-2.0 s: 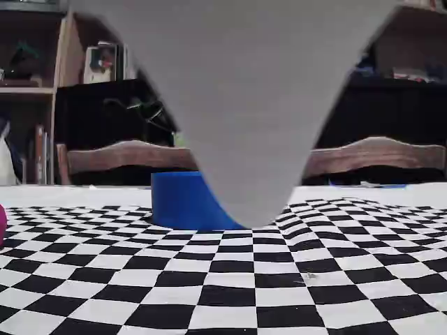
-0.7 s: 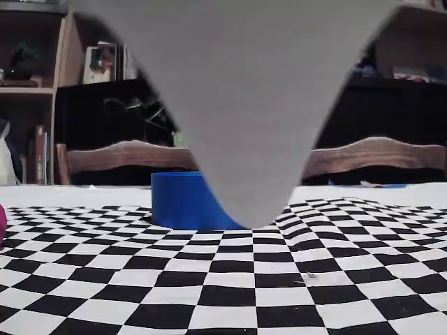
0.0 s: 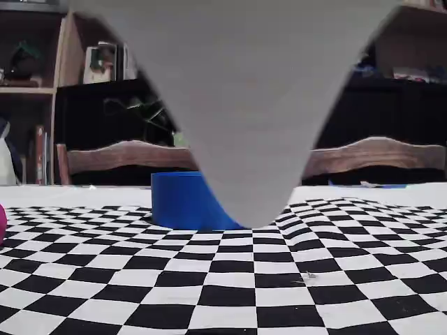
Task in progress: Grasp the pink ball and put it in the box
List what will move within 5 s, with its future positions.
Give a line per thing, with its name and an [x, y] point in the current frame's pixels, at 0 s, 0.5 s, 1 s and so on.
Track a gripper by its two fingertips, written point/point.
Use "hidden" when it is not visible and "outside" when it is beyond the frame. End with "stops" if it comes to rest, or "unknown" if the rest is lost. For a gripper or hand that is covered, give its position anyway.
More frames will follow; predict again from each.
white robot gripper: [250, 223]/[254, 226] [250, 223]/[254, 226] [250, 223]/[254, 226] [250, 223]/[254, 226] [250, 223]/[254, 226] [250, 212]/[255, 215] [252, 154]/[256, 157] [254, 96]/[258, 99] outside outside outside

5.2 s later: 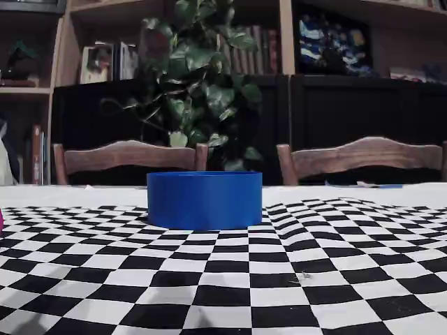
pink faceted ball: [0, 225] [15, 223] [52, 222] [124, 222] [196, 221] [203, 221] [211, 221] [217, 221] stops
white robot gripper: outside outside outside outside outside outside outside [135, 45]/[276, 44] [138, 60]/[275, 60] [142, 77]/[274, 77] [148, 94]/[272, 95]

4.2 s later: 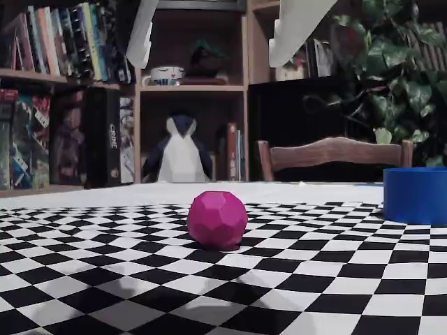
pink faceted ball: [217, 221] [217, 221] [217, 221] [215, 220] [211, 220] [206, 219] [205, 219] [207, 219] [209, 219] [209, 219] [213, 219]
white robot gripper: [139, 66]/[275, 66] [144, 84]/[273, 84] [150, 101]/[271, 102] [154, 120]/[270, 121] [156, 142]/[270, 143] [159, 164]/[269, 164] [161, 174]/[268, 175] [163, 178]/[268, 179] [166, 181]/[267, 182] [166, 196]/[267, 197] [168, 194]/[266, 195]

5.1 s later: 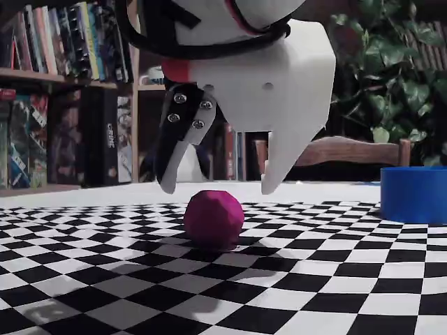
pink faceted ball: [214, 219] [214, 219] [214, 219] [214, 219] [214, 219] [214, 219] [214, 219] [217, 219] [226, 217] [234, 216] [236, 180]
white robot gripper: [169, 193]/[266, 193] [171, 199]/[266, 200] [173, 206]/[265, 207] [174, 211]/[265, 212] [174, 215]/[265, 217] [175, 219]/[265, 221] [175, 223]/[265, 225] [179, 226]/[265, 227] [190, 227]/[266, 228] [201, 229]/[267, 228] [203, 194]/[266, 194]

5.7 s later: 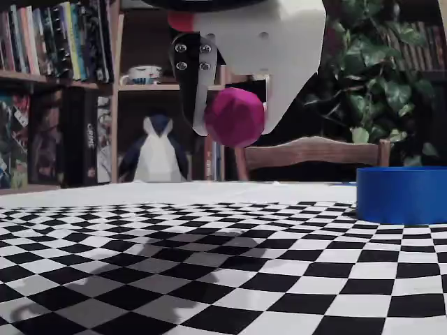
pink faceted ball: [235, 118] [234, 113] [234, 108] [234, 100] [234, 91] [234, 82] [235, 90] [235, 99] [235, 108] [235, 115] [235, 117]
white robot gripper: [202, 134]/[265, 133] [202, 129]/[265, 129] [201, 125]/[265, 124] [202, 116]/[264, 115] [203, 107]/[263, 106] [203, 98]/[263, 96] [205, 104]/[261, 103] [206, 111]/[261, 110] [207, 119]/[260, 118] [208, 126]/[259, 125] [209, 126]/[259, 126]

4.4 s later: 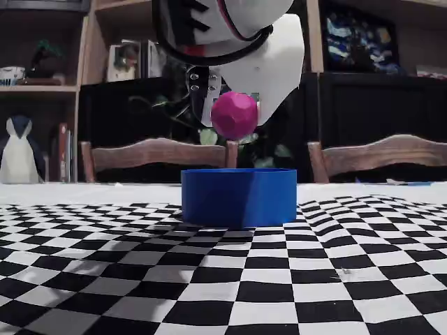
pink faceted ball: [235, 115] [235, 117] [235, 118] [235, 120] [235, 125] [234, 129] [234, 134] [234, 137] [234, 140] stops
white robot gripper: [208, 126]/[259, 125] [209, 126]/[259, 126] [210, 127]/[258, 126] [210, 128]/[258, 127] [211, 132]/[257, 131] [211, 135]/[257, 134] [211, 139]/[256, 138] [212, 142]/[256, 141] stops

